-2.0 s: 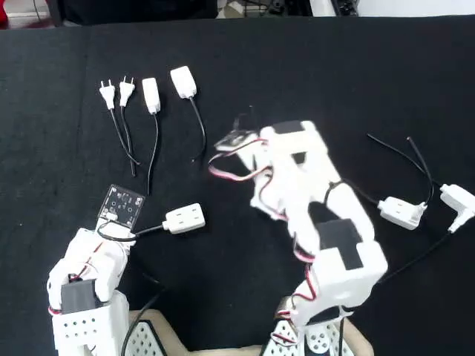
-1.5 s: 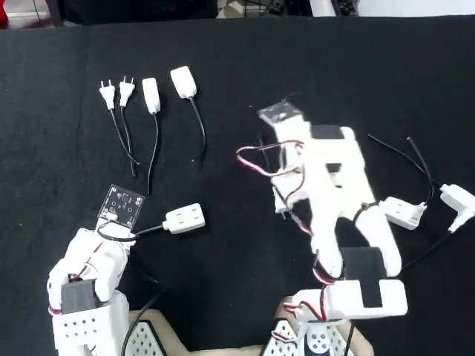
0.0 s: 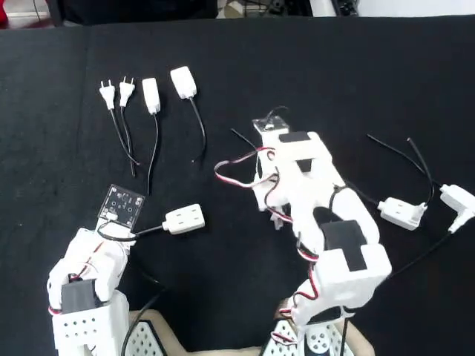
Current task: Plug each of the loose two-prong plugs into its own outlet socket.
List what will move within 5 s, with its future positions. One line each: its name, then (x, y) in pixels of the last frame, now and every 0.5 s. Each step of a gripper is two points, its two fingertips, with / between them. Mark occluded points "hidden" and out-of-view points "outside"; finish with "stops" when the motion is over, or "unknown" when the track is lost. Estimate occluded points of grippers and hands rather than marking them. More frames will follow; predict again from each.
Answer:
white two-prong plug with black cord: (277, 217) (279, 216) (280, 229) (279, 239) (277, 242) (273, 242) (267, 241) (260, 233) (233, 215) (210, 213) (199, 215)
right gripper: (271, 217)/(284, 213) (272, 217)/(285, 213) (272, 230)/(286, 225) (270, 240)/(285, 234) (267, 243)/(283, 237) (262, 244)/(278, 238) (257, 242)/(272, 236) (252, 233)/(266, 227) (225, 217)/(239, 211) (202, 214)/(217, 209) (192, 216)/(206, 211)

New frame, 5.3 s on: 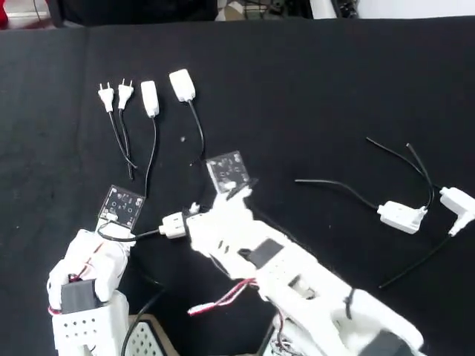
white two-prong plug with black cord: (193, 216) (196, 210) (197, 203) (197, 206) (193, 211) (206, 205) (210, 203) (210, 204) (210, 208) (211, 211) (211, 214)
white outlet socket with black cord: (181, 223) (181, 223) (181, 223) (181, 223) (177, 227) (190, 222) (197, 219) (198, 220) (198, 222) (199, 225) (199, 227)
right gripper: (186, 217)/(200, 212) (188, 210)/(203, 208) (189, 201)/(205, 201) (189, 205)/(205, 204) (185, 210)/(201, 208) (197, 205)/(213, 203) (202, 202)/(218, 200) (200, 204)/(216, 201) (199, 207)/(216, 204) (200, 210)/(216, 207) (200, 212)/(217, 211)

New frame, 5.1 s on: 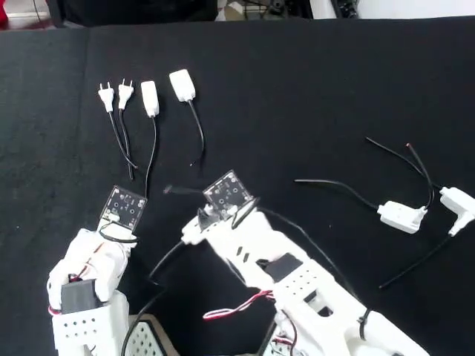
white two-prong plug with black cord: (212, 215) (210, 215) (208, 215) (209, 214) (210, 213) (212, 210) (214, 206) hidden hidden hidden (269, 235)
right gripper: (200, 213)/(217, 211) (199, 213)/(216, 212) (198, 213)/(215, 212) (200, 215)/(216, 212) (202, 217)/(218, 212) (204, 214)/(220, 209) (206, 211)/(222, 205) (230, 214)/(245, 209) (260, 220)/(273, 214) (261, 228)/(274, 222) (262, 236)/(275, 230)

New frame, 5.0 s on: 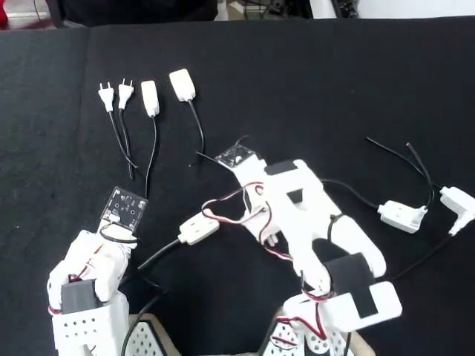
white two-prong plug with black cord: (269, 235) (265, 228) (261, 223) (259, 225) (256, 226) stops
right gripper: (262, 236)/(275, 230) (258, 229)/(272, 223) (254, 224)/(268, 218) (250, 225)/(265, 219) (247, 226)/(262, 221) (241, 224)/(260, 221) (234, 220)/(259, 221) (239, 229)/(261, 225) (241, 231)/(261, 225) (241, 229)/(260, 223) (242, 226)/(259, 221)

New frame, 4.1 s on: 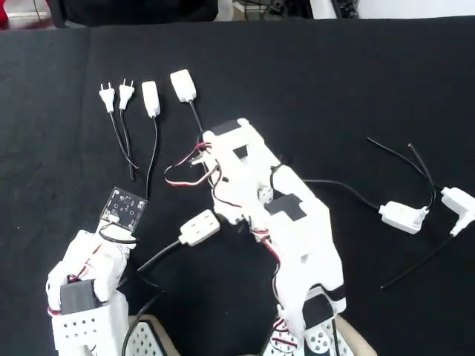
white two-prong plug with black cord: (255, 229) (254, 228) (253, 226) (251, 222) (242, 211) hidden (293, 209) (284, 217) (277, 221) stops
right gripper: (241, 231)/(261, 225) (241, 228)/(260, 223) (242, 226)/(259, 221) (241, 222)/(257, 217) (235, 213)/(249, 207) (252, 220)/(266, 214) (287, 209)/(300, 205) (278, 218)/(291, 212) (269, 221)/(282, 216) stops

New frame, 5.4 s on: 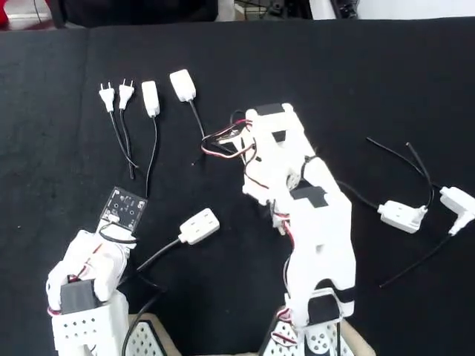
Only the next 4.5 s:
white two-prong plug with black cord: (278, 221) (274, 226) (269, 228) (262, 225) hidden hidden hidden (209, 219) (207, 214) (207, 214)
right gripper: (266, 217)/(284, 215) (261, 225)/(280, 221) (257, 229)/(275, 224) (254, 225)/(269, 219) (240, 223)/(254, 216) (219, 222)/(232, 215) (203, 220)/(220, 217) (199, 221)/(215, 216) (197, 216)/(214, 211) (198, 217)/(215, 211)

